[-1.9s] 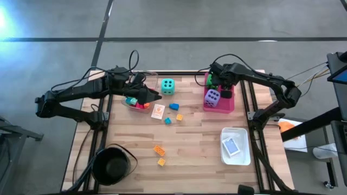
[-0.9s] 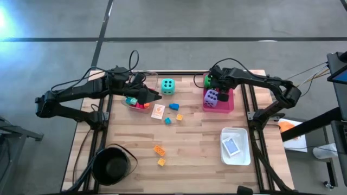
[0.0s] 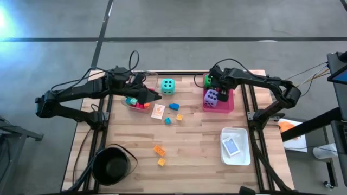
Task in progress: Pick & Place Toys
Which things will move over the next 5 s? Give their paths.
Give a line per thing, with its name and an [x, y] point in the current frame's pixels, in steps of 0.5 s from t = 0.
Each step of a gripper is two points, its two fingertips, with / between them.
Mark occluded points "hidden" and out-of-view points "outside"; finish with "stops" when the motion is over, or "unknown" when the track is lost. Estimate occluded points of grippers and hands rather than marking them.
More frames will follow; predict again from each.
robot's left gripper: [159, 94]/[162, 98] [158, 95]/[162, 98] [158, 95]/[161, 99] [158, 95]/[161, 99] [158, 95]/[161, 99] [157, 96]/[161, 100] [155, 101]/[160, 105] [154, 127]/[154, 139] [153, 131]/[152, 144] [157, 134]/[152, 148] [160, 138]/[153, 151]
robot's right gripper: [223, 90]/[224, 83] [221, 87]/[225, 77] [223, 94]/[224, 91] [224, 96]/[224, 96] [225, 90]/[225, 90] [225, 91]/[225, 91] [221, 93]/[221, 93] [211, 95]/[211, 95] [207, 101]/[210, 97] [214, 102]/[217, 95] [216, 103]/[217, 95]

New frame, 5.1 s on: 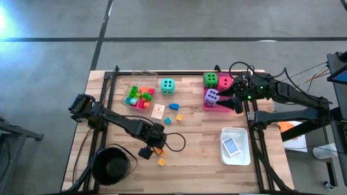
long orange brick: [159, 150] hidden hidden hidden [160, 142] [159, 111] [155, 96] [150, 93] [147, 91] hidden hidden
robot's left gripper: [160, 139]/[154, 151] [163, 143]/[155, 155] [162, 145]/[155, 155] [160, 148]/[158, 152] [159, 140]/[157, 144] [159, 107]/[161, 110] [145, 93]/[149, 94] [139, 95]/[142, 97] [138, 101]/[142, 103] stops
robot's right gripper: [216, 103]/[217, 95] [216, 103]/[217, 95] [216, 103]/[217, 95] [216, 103]/[217, 95] [216, 103]/[217, 95] [216, 102]/[216, 94] [214, 101]/[215, 93] [213, 100]/[214, 93] [211, 99]/[213, 92] stops

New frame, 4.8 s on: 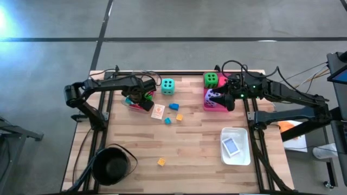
small yellow brick: [179, 117] [179, 117] [179, 117] [179, 117] [179, 117] [179, 117] [179, 117] hidden hidden [177, 107] [177, 108]
robot's left gripper: [138, 102]/[141, 105] [137, 105]/[141, 108] [134, 104]/[142, 110] [135, 100]/[144, 105] [144, 102]/[150, 109] [148, 105]/[151, 114] [149, 108]/[152, 115] [149, 109]/[152, 116] [149, 109]/[152, 116] [150, 111]/[153, 114] [166, 110]/[169, 108]
robot's right gripper: [209, 99]/[211, 92] [209, 99]/[211, 92] [209, 99]/[211, 92] [202, 99]/[206, 92] [185, 108]/[190, 100] [179, 116]/[184, 107] [179, 121]/[182, 110] [179, 121]/[181, 113] [179, 117]/[180, 114] [177, 110]/[178, 106] [176, 109]/[177, 105]

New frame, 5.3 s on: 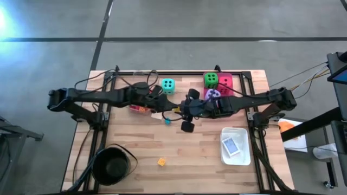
small yellow brick: [176, 109] hidden hidden hidden hidden [139, 96] hidden hidden hidden hidden hidden
robot's left gripper: [173, 110]/[178, 108] [175, 111]/[181, 109] [176, 110]/[180, 108] [177, 109]/[179, 108] [167, 99]/[168, 99] [141, 89]/[143, 89] [135, 95]/[139, 96] [136, 99]/[139, 100] [136, 100]/[139, 100] [134, 100]/[141, 102] [133, 99]/[144, 102]
robot's right gripper: [176, 111]/[177, 107] [176, 110]/[177, 106] [176, 109]/[177, 105] [176, 112]/[178, 104] [181, 110]/[185, 96] [190, 101]/[197, 88] [189, 104]/[195, 91] stops

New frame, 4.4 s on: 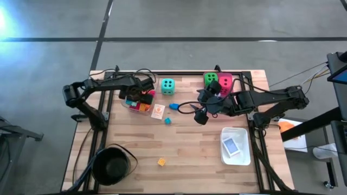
robot's left gripper: [135, 100]/[140, 101] [133, 100]/[144, 103] [137, 98]/[147, 102] [155, 109]/[160, 120] [166, 113]/[171, 123] [165, 115]/[170, 125] [165, 116]/[170, 125] [166, 120]/[169, 124] [168, 120]/[170, 123] [169, 107]/[172, 110] [148, 93]/[152, 95]
robot's right gripper: [191, 104]/[197, 92] [191, 104]/[197, 92] [193, 102]/[199, 90] [203, 96]/[210, 85] [206, 97]/[213, 86] [209, 95]/[216, 85] stops

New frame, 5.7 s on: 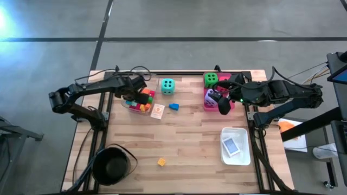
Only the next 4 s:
robot's left gripper: [134, 99]/[138, 100] [136, 101]/[140, 103] [136, 102]/[140, 103] [134, 101]/[143, 104] [135, 101]/[144, 106] [134, 100]/[144, 103] [136, 100]/[146, 103] [140, 104]/[147, 111] [152, 132]/[154, 145]

